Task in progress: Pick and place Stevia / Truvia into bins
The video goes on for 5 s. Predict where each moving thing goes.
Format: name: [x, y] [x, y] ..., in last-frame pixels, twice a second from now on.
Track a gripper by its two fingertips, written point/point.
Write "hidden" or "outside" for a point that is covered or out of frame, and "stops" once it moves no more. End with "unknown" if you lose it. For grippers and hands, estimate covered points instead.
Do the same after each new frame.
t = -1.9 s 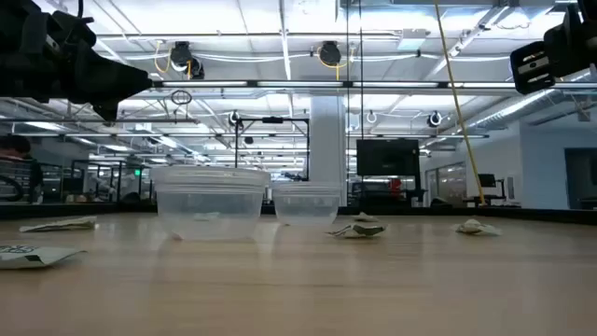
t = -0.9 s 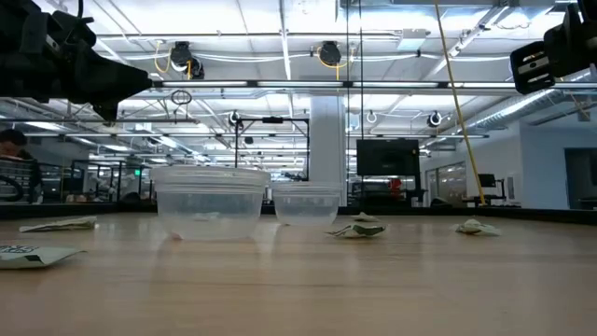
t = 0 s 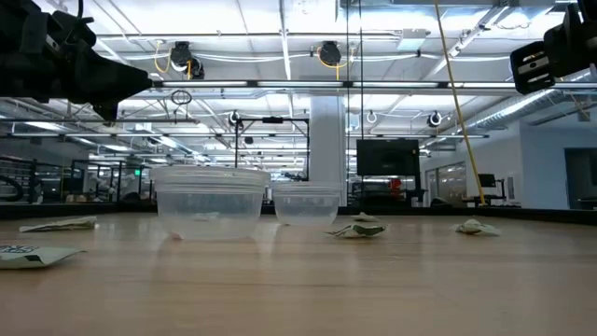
robot's left gripper: [152, 82]/[147, 75] [152, 82]/[147, 75] [152, 82]/[147, 75] [152, 82]/[147, 75] [152, 82]/[147, 75] [152, 83]/[147, 74] [151, 89]/[147, 78] [151, 89]/[147, 78] [151, 89]/[147, 78] [151, 89]/[147, 78] [151, 71]/[147, 60]
robot's right gripper: outside/[577, 29] outside/[577, 29] outside/[577, 30] outside/[577, 27] outside/[576, 25] outside outside outside outside [390, 74]/[387, 78] [375, 84]/[376, 89]

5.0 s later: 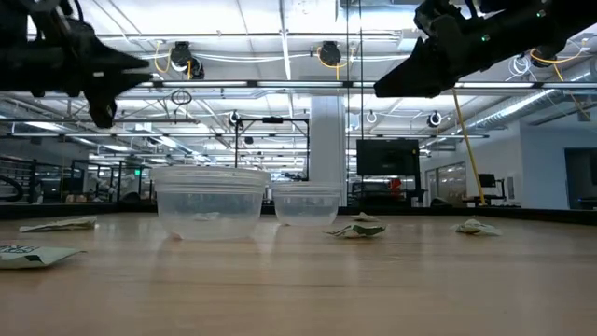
small white-green sweetener packet: [365, 217] [365, 217] [365, 217] [365, 217] [365, 217] [365, 217] [364, 217] [364, 217] [361, 207] [353, 193] [326, 163]
robot's left gripper: [151, 71]/[147, 60] [184, 54]/[185, 47] [214, 90]/[217, 86] [222, 87]/[225, 83] [228, 96]/[232, 92] [234, 92]/[238, 89] [233, 94]/[237, 91] [233, 95]/[237, 92] [230, 99]/[234, 96] [228, 102]/[232, 99] [226, 105]/[230, 102]
robot's right gripper: [375, 84]/[376, 89] [358, 72]/[361, 80] [358, 88]/[361, 94] [360, 103]/[363, 108] [371, 140]/[374, 143] [372, 196]/[375, 195] [365, 197]/[368, 195] [364, 219]/[368, 215] [368, 218]/[369, 217] [354, 163]/[354, 163] [334, 106]/[334, 106]

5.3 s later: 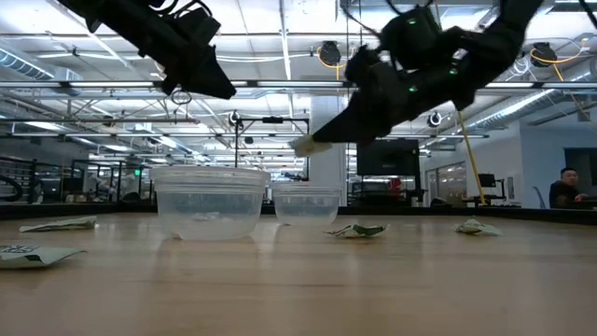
small white-green sweetener packet: [310, 146] [304, 181] [308, 201] [311, 210] [312, 216] stops
white-green sweetener packet: [205, 217] [205, 217] [205, 217] [205, 217] [205, 217] [205, 217] [205, 217] [205, 217] [204, 217] [213, 175] [216, 160]
robot's left gripper: [233, 95]/[237, 91] [232, 97]/[236, 94] [228, 102]/[233, 99] [197, 140]/[202, 137] [188, 176]/[193, 173] [185, 203]/[193, 197] [197, 214]/[205, 209] [198, 221]/[206, 216] [204, 229]/[210, 224] [221, 198]/[222, 198] [224, 80]/[224, 80]
robot's right gripper: [315, 140]/[315, 140] [308, 168]/[308, 168] [313, 185]/[314, 185] [290, 160]/[292, 161] [280, 147]/[283, 147] [276, 99]/[279, 102] [279, 93]/[282, 95] [280, 94]/[282, 96] [280, 94]/[283, 97] [284, 103]/[286, 105] [290, 114]/[292, 116]

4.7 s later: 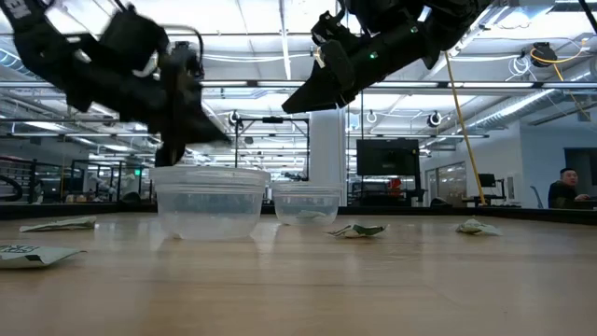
white-green sweetener packet: [219, 147] [214, 168] [208, 189] [210, 200] [212, 213] [210, 224] stops
flat white-green sweetener packet: [60, 224] [60, 224] [60, 224] [60, 224] [60, 224] [60, 224] [59, 224] [56, 226] [69, 226] [86, 227] [91, 211]
robot's left gripper: [233, 136]/[233, 135] [226, 100]/[226, 100] [223, 156]/[223, 156] [225, 195]/[225, 195] [235, 191]/[235, 189] [220, 110]/[218, 104] [130, 161]/[128, 159] [87, 231]/[82, 234] [95, 233]/[89, 236] [123, 228]/[116, 231] [126, 228]/[122, 229]
robot's right gripper: [287, 108]/[289, 110] [289, 113]/[291, 115] [290, 114]/[292, 115] [290, 114]/[292, 115] [290, 115]/[292, 116] [290, 115]/[292, 116] [294, 120]/[295, 121] stops

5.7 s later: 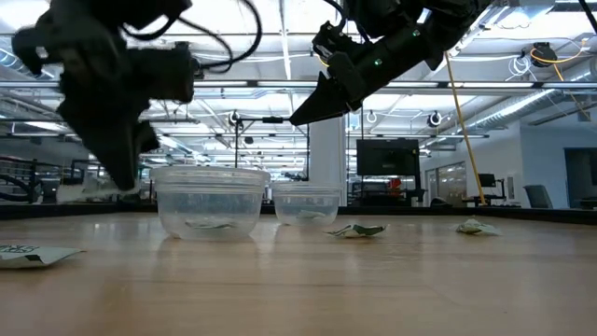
flat white-green sweetener packet: [98, 189] [141, 199] [184, 209] [227, 219] [229, 219] stops
stacked clear plastic tubs: [210, 203] [213, 203] [217, 203] [220, 203] stops
robot's left gripper: [137, 190]/[134, 187] [219, 118]/[218, 115] [248, 188]/[248, 187] [253, 189]/[252, 188] [262, 133]/[260, 124] [264, 67]/[263, 56] [277, 65]/[276, 58] [277, 70]/[278, 63] stops
robot's right gripper: [294, 120]/[295, 121] [329, 136]/[330, 134] [343, 124]/[344, 123] [390, 156]/[391, 155] [425, 183]/[425, 183] [472, 208]/[475, 210] [469, 216]/[472, 221] [467, 213]/[468, 218] [459, 207]/[461, 215] [471, 219]/[476, 226] [466, 218]/[471, 224]

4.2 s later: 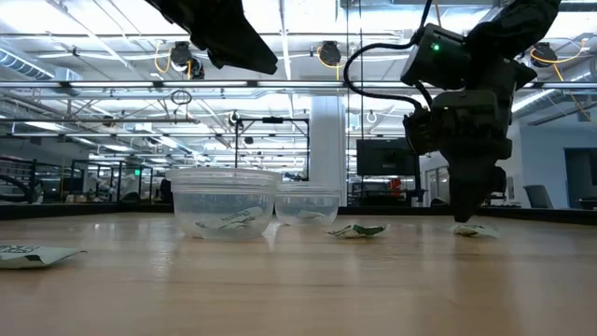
crumpled white-green sweetener packet: [474, 229] [474, 229] [475, 228] [476, 227] [385, 224] [312, 221] stops
robot's right gripper: [457, 208]/[461, 215] [464, 216]/[469, 224] [469, 221]/[471, 223] [474, 220]/[474, 220] [389, 166]/[389, 166] [330, 110]/[330, 110] [360, 126]/[355, 129] [383, 139]/[372, 148] [344, 199]/[341, 200] [332, 220]/[332, 217] [338, 227]/[338, 224]

